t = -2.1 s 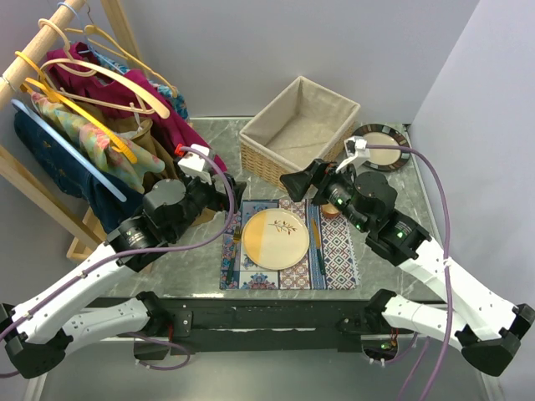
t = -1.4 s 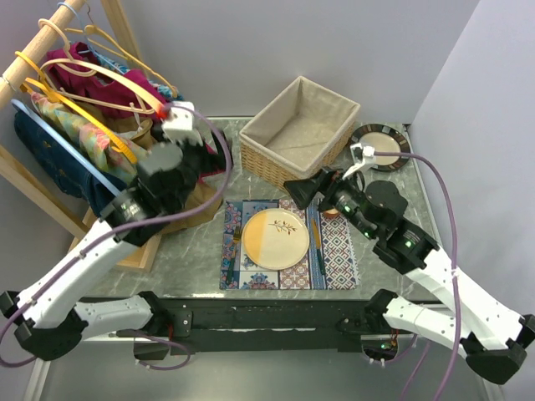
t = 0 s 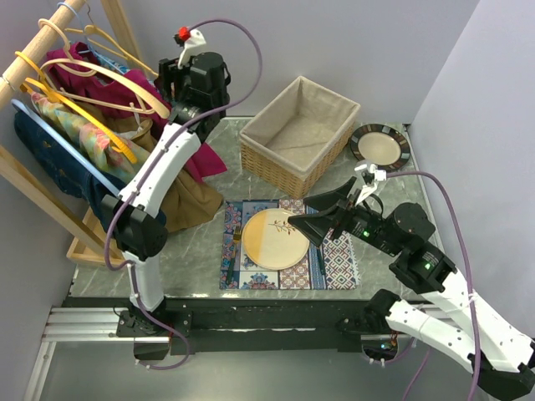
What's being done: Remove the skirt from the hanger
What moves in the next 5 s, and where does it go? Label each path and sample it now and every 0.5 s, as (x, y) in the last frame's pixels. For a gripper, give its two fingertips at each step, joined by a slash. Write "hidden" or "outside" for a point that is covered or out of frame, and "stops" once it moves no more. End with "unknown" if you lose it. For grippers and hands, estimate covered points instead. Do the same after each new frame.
blue floral skirt: (146, 88) (140, 84) (137, 80) (143, 80) (158, 87) (176, 98) (217, 128) (229, 146) (235, 162) (235, 178) (234, 193)
thin yellow hanger with metal hook: (119, 55) (116, 55) (119, 48) (133, 41) (153, 47) (183, 55) (208, 70) (227, 85) (240, 99) (242, 112) (245, 126)
robot's left gripper: (154, 82)/(174, 76) (148, 89)/(163, 84) (156, 85)/(157, 85) (167, 74)/(167, 74) (182, 80)/(182, 80) (194, 85)/(194, 85) (204, 100)/(204, 100) (200, 116)/(200, 116) (212, 142)/(212, 142) (218, 155)/(218, 155) (208, 143)/(229, 162)
robot's right gripper: (287, 216)/(301, 199) (284, 216)/(297, 201) (284, 217)/(297, 201) (287, 216)/(301, 200) (288, 215)/(302, 199) (288, 212)/(302, 198) (277, 187)/(294, 178) (270, 110)/(294, 100) (260, 111)/(283, 91) (254, 110)/(276, 89) (264, 111)/(272, 102)

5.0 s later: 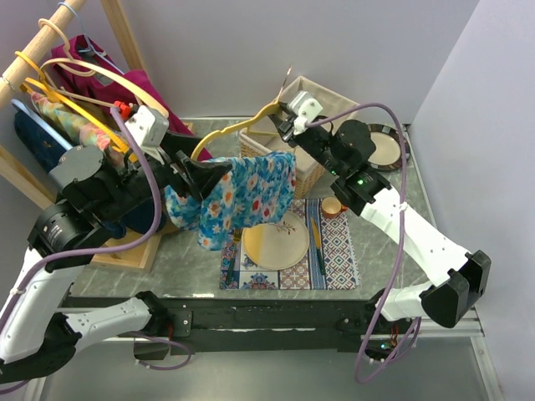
blue floral skirt: (234, 195) (246, 192) (252, 197) (252, 189) (249, 172) (245, 154) (243, 144) (244, 133) (269, 117) (283, 107) (285, 103)
thin yellow hanger with metal hook: (245, 127) (248, 133) (248, 145) (244, 145) (239, 136) (234, 127) (226, 125) (219, 123) (218, 123) stops
robot's left gripper: (206, 141)/(230, 164) (202, 139)/(232, 158) (232, 146)/(245, 153) (242, 155)/(242, 155) (233, 152)/(233, 152) (223, 136)/(223, 136) (220, 141)/(220, 141) (208, 135)/(208, 135) (206, 135)/(206, 135) stops
robot's right gripper: (265, 110)/(273, 102) (270, 110)/(276, 101) (266, 122)/(271, 112) (266, 125)/(271, 115) (272, 153)/(296, 125) (239, 183)/(255, 166) (216, 192)/(217, 192) (256, 162)/(256, 162) (340, 113)/(340, 113) (353, 57)/(353, 57) (349, 61)/(349, 61)

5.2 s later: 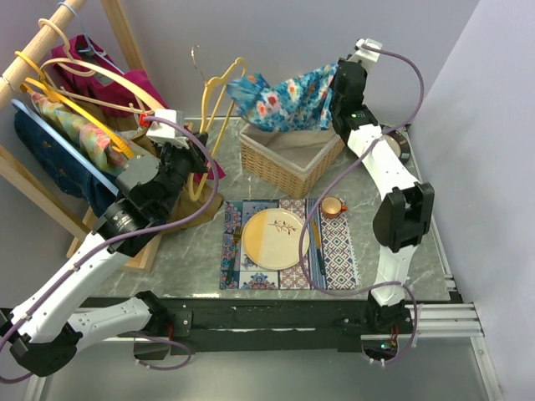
blue floral skirt: (286, 101) (297, 126) (296, 131) stops
thin yellow hanger with metal hook: (214, 122) (210, 119) (208, 117) (189, 103) (158, 78) (139, 63) (131, 59) (120, 56) stops
robot's left gripper: (204, 132)/(204, 132) (199, 131)/(199, 131) (198, 130)/(198, 130) (189, 110)/(189, 110) (156, 81)/(156, 81) (150, 64)/(150, 64) (137, 59)/(137, 59) (127, 58)/(127, 58) (125, 58)/(125, 58) (126, 67)/(147, 59) (133, 60)/(167, 51)
robot's right gripper: (347, 71)/(347, 71) (336, 88)/(336, 88) (326, 88)/(329, 89) (292, 101)/(319, 106) (291, 131)/(317, 133) (283, 141)/(308, 141) (287, 146)/(312, 145) (287, 146)/(312, 144) (289, 147)/(314, 145) (296, 146)/(320, 143) (299, 153)/(323, 149)

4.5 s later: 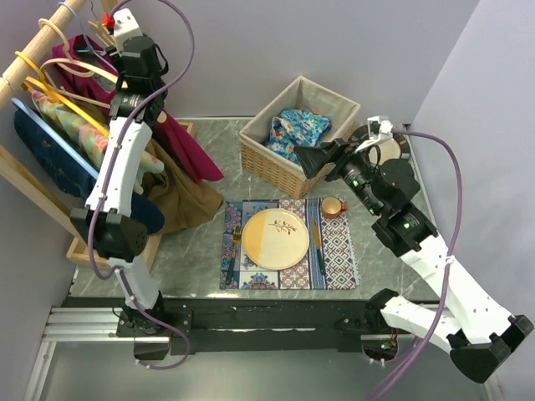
wide beige hanger: (99, 84) (99, 84) (99, 84) (99, 84) (99, 84) (99, 84) (100, 83) (102, 81) (102, 78) (104, 75) (110, 68)
robot's left gripper: (126, 66)/(143, 59) (133, 60)/(168, 51) (123, 73)/(155, 63) (124, 57)/(152, 45) (117, 70)/(149, 56) (106, 93)/(135, 75) (118, 87)/(135, 75) (118, 82)/(130, 73) (120, 79)/(120, 79) (121, 77)/(121, 77) (129, 71)/(129, 71)
robot's right gripper: (295, 146)/(320, 143) (299, 152)/(323, 149) (299, 158)/(323, 154) (301, 158)/(325, 155) (301, 158)/(325, 155) (302, 160)/(326, 156) stops

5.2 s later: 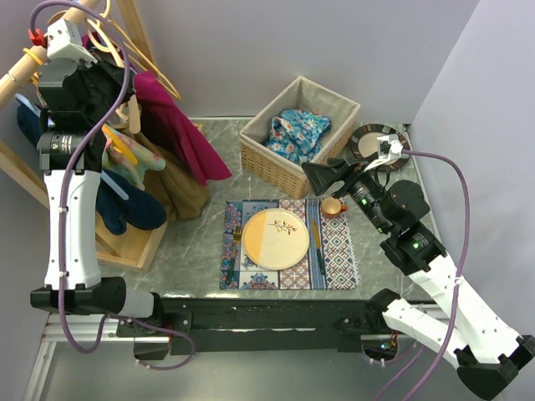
tan pleated skirt: (153, 160) (154, 163) (158, 161) (174, 166) (187, 172) (204, 181) (222, 191) (215, 189) (213, 186) (214, 171) (211, 175)
wide beige hanger: (112, 65) (115, 69) (122, 78) (151, 98) (174, 109) (184, 117) (189, 124) (187, 124) (183, 123) stops
robot's left gripper: (129, 71)/(130, 71) (135, 80)/(136, 79) (142, 94)/(143, 94) (163, 118)/(163, 118) (179, 132)/(179, 132) (181, 146)/(181, 146) (182, 158)/(182, 158) (181, 162)/(181, 162) (180, 158)/(180, 158) stops
robot's right gripper: (304, 162)/(327, 158) (302, 164)/(325, 159) (302, 167)/(325, 162) (302, 173)/(323, 165) (266, 163)/(283, 149) (223, 120)/(244, 107) (211, 106)/(219, 102) (205, 97)/(217, 92) (210, 94)/(210, 94) (210, 79)/(210, 79) (207, 79)/(207, 79)

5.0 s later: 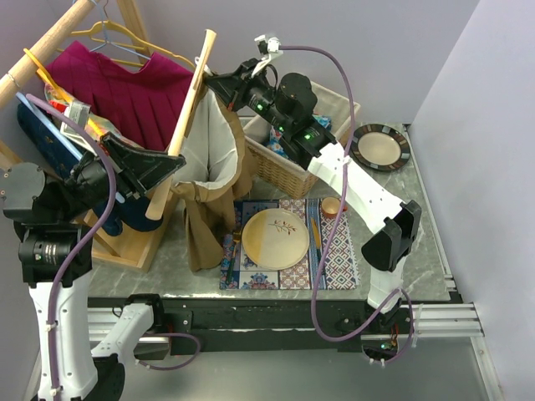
tan pleated skirt: (211, 174) (200, 195) (191, 213) (193, 216) (195, 219) (197, 219) (205, 209) (246, 145) (286, 86) (288, 105) (289, 122)
wide beige hanger: (181, 123) (166, 105) (156, 91) (162, 94) (171, 102) (175, 111) (172, 114) (155, 95) (142, 96) (135, 95) (130, 94)
robot's left gripper: (183, 157)/(183, 157) (172, 133)/(172, 133) (166, 110)/(166, 110) (170, 111)/(170, 111) (178, 132)/(178, 132) (181, 141)/(181, 141) (181, 143)/(181, 143) (165, 131)/(166, 131) (158, 143)/(159, 143) (150, 148)/(150, 148) (152, 139)/(152, 139)
robot's right gripper: (207, 79)/(207, 79) (206, 99)/(206, 99) (182, 154)/(200, 137) (175, 181)/(192, 155) (166, 199)/(182, 177) (176, 187)/(176, 187) (184, 175)/(185, 175) (243, 88)/(244, 87) outside (316, 27)/(317, 27) (293, 119)/(294, 119)

